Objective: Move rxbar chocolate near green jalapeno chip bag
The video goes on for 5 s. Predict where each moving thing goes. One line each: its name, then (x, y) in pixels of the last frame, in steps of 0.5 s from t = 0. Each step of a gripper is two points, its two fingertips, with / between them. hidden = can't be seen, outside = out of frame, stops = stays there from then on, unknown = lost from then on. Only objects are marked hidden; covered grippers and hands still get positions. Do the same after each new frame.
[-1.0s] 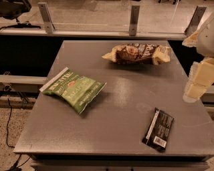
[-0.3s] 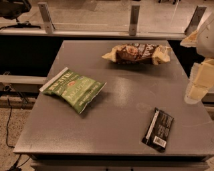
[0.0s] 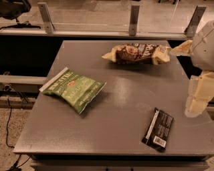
black rxbar chocolate bar: (158, 130) (158, 130) (158, 130) (158, 130) (158, 130) (158, 130) (159, 130) (156, 124) (144, 104) (132, 95) (124, 92)
robot gripper: (170, 52)/(189, 116) (154, 73)/(187, 137) (144, 93)/(188, 154) (142, 100)/(190, 157) (140, 107)/(192, 161) (145, 118)/(173, 147) (148, 120)/(169, 143) (148, 115)/(163, 133) (139, 95)/(149, 111) (129, 86)/(135, 101) (122, 84)/(125, 99)

